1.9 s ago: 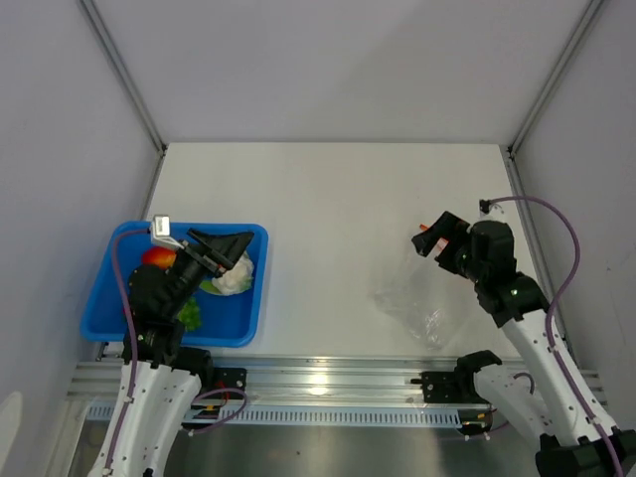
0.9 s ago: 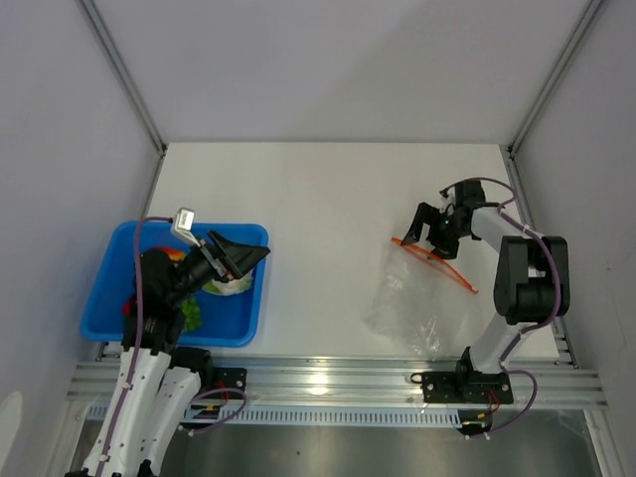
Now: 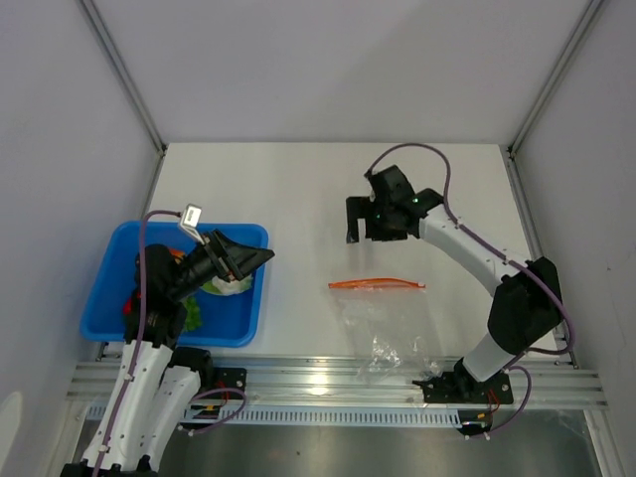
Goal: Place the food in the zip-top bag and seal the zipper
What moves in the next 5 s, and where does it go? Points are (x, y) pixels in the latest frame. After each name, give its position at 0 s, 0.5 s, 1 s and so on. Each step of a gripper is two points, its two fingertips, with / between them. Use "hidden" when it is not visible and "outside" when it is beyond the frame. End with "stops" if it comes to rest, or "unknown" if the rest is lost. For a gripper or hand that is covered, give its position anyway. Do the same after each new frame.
clear zip-top bag with orange zipper: (386, 328) (386, 328) (386, 328) (386, 329) (386, 337) (386, 338) (386, 338) (389, 342) (395, 346) (392, 344) (344, 299)
robot's left gripper: (260, 251)/(272, 249) (261, 252)/(273, 250) (262, 255)/(274, 253) (262, 258)/(273, 256) (262, 259)/(273, 257) (265, 264)/(276, 260) (270, 265)/(282, 262) (271, 267)/(282, 263) (271, 267)/(283, 264) (274, 270)/(285, 267) (283, 276)/(295, 274)
robot's right gripper: (349, 240)/(382, 238) (375, 218)/(409, 228) (381, 262)/(411, 272) (375, 272)/(403, 282) (381, 288)/(381, 288) (351, 262)/(351, 262) (352, 262)/(387, 267) (359, 291)/(390, 294) (377, 320)/(379, 320) (378, 310)/(378, 310) (325, 273)/(325, 273)

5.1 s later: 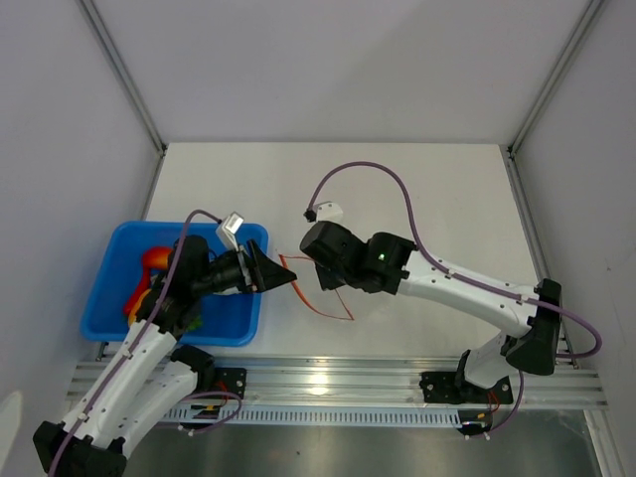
clear zip-top bag with orange zipper: (335, 290) (333, 292) (327, 301) (319, 296) (321, 293) (327, 291) (332, 288) (344, 283) (356, 275) (364, 269) (364, 267)
robot's left gripper: (283, 277)/(296, 275) (292, 292)/(306, 290) (312, 294)/(312, 294) (305, 289)/(305, 289) (302, 294)/(302, 294) (305, 297)/(305, 297) (300, 299)/(304, 300) (267, 274)/(293, 277) (217, 261)/(248, 247) (215, 265)/(242, 242) (222, 284)/(245, 258)
robot's right gripper: (324, 272)/(324, 272) (323, 275)/(323, 275) (322, 286)/(322, 286) (319, 293)/(330, 288) (346, 278)/(346, 278) (364, 278)/(364, 278) (365, 281)/(365, 281) (367, 269)/(367, 269) (375, 269)/(375, 269) (379, 262)/(379, 262) (376, 262)/(376, 262)

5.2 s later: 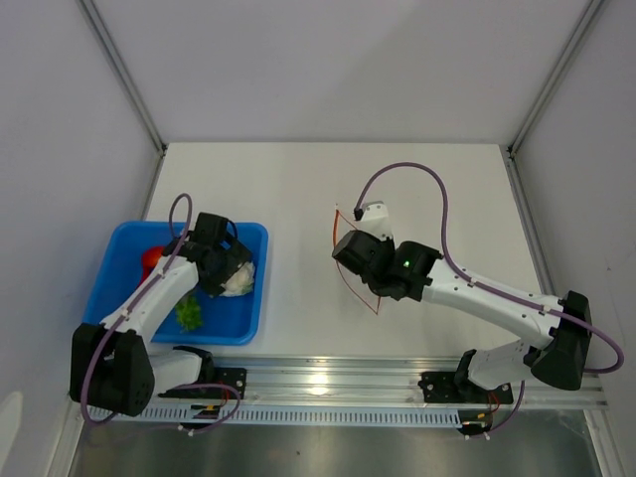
clear zip-top bag with orange zipper: (363, 267) (361, 268) (360, 269) (359, 268) (349, 271) (348, 277) (350, 280) (352, 283) (354, 281) stops
white cauliflower with green leaves: (232, 275) (234, 271) (226, 260) (261, 247) (285, 247) (297, 245) (307, 255) (317, 266) (325, 275) (328, 278) (335, 280)
robot's left gripper: (224, 287)/(247, 261) (232, 284)/(244, 268) (221, 271)/(229, 260) (259, 249)/(264, 247) (283, 249)/(279, 250) (296, 248)/(291, 247) (310, 263)/(310, 256) (311, 273)/(317, 267) (314, 281)/(324, 275) (316, 277)/(331, 274) (317, 280)/(333, 280)
robot's right gripper: (375, 261)/(375, 261) (373, 262)/(373, 262) (371, 263)/(371, 263) (370, 262)/(370, 262) (357, 266)/(357, 266) (350, 270)/(350, 270) (346, 270)/(346, 270) (348, 265)/(348, 265) (343, 264)/(343, 264) (347, 260)/(347, 260) (352, 253)/(352, 253)

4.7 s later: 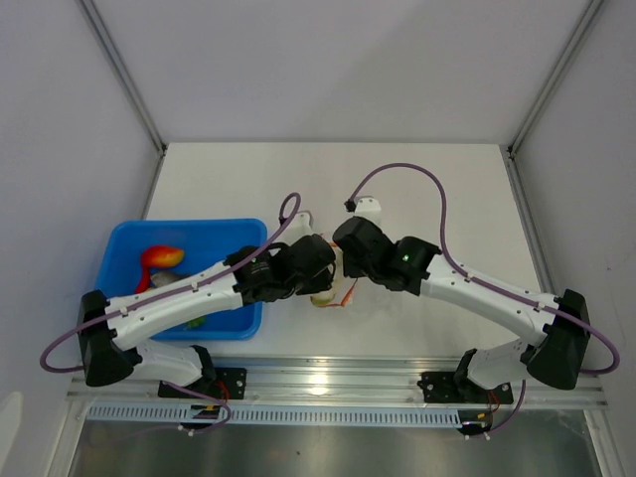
white cauliflower with green leaves: (330, 279) (341, 282) (358, 284) (357, 285) (356, 287) stops
robot's left gripper: (314, 279)/(329, 277) (321, 283)/(337, 285) (301, 271)/(340, 280) (267, 271)/(306, 274) (233, 259)/(268, 253) (202, 256)/(234, 237) (187, 273)/(212, 245) (178, 293)/(198, 261) (171, 298)/(189, 266) (150, 284)/(162, 252) (154, 280)/(161, 251)
robot's right gripper: (349, 260)/(349, 260) (351, 249)/(351, 249) (349, 255)/(349, 255) (353, 253)/(353, 253) (357, 263)/(357, 263) (356, 266)/(356, 266) (360, 271)/(360, 271) stops

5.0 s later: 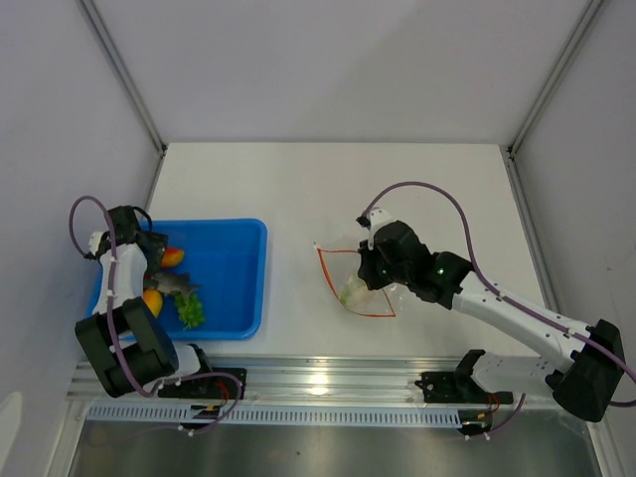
red-orange mango: (162, 256) (156, 256) hidden (148, 260) (147, 260) (147, 258) (148, 262) (150, 264) (155, 263) stops
grey toy fish: (177, 284) (170, 281) (171, 269) (186, 268) (193, 268) (193, 268) (193, 268) (190, 269) (189, 267) (192, 263) (195, 265)
robot's left gripper: (155, 280)/(162, 251) (157, 278)/(164, 248) (163, 271)/(166, 257) (156, 276)/(163, 245) (149, 285)/(153, 251) (147, 284)/(142, 252) (147, 285)/(139, 253) (136, 281)/(131, 249) (152, 278)/(151, 247) (160, 274)/(163, 247) (158, 272)/(160, 252)

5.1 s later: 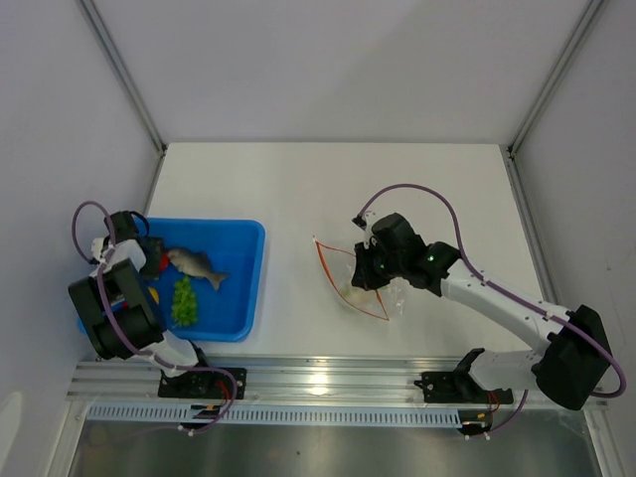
clear zip-top bag with orange zipper: (360, 281) (356, 280) (353, 279) (353, 279) (353, 279) (354, 279) (357, 281) (362, 279) (367, 287) (367, 284) (374, 276)
red-orange mango: (155, 258) (191, 241) (234, 232) (268, 248) (303, 264) (333, 282) (337, 286) (351, 280) (352, 291) (355, 272) (357, 261)
robot's left gripper: (158, 272)/(160, 252) (163, 253)/(166, 232) (251, 245)/(263, 234) (321, 283)/(334, 277) (327, 285)/(344, 277) (307, 275)/(336, 260) (305, 295)/(325, 289) (346, 261)/(346, 261) (341, 290)/(341, 290) (346, 263)/(346, 263) (347, 270)/(347, 270)
robot's right gripper: (352, 283)/(352, 283) (354, 280)/(354, 280) (349, 262)/(349, 262) (352, 262)/(352, 262) (353, 261)/(353, 261) (355, 261)/(355, 261) (357, 262)/(357, 262) (366, 261)/(366, 261) (376, 275)/(376, 275) (382, 258)/(382, 258) (388, 256)/(388, 256)

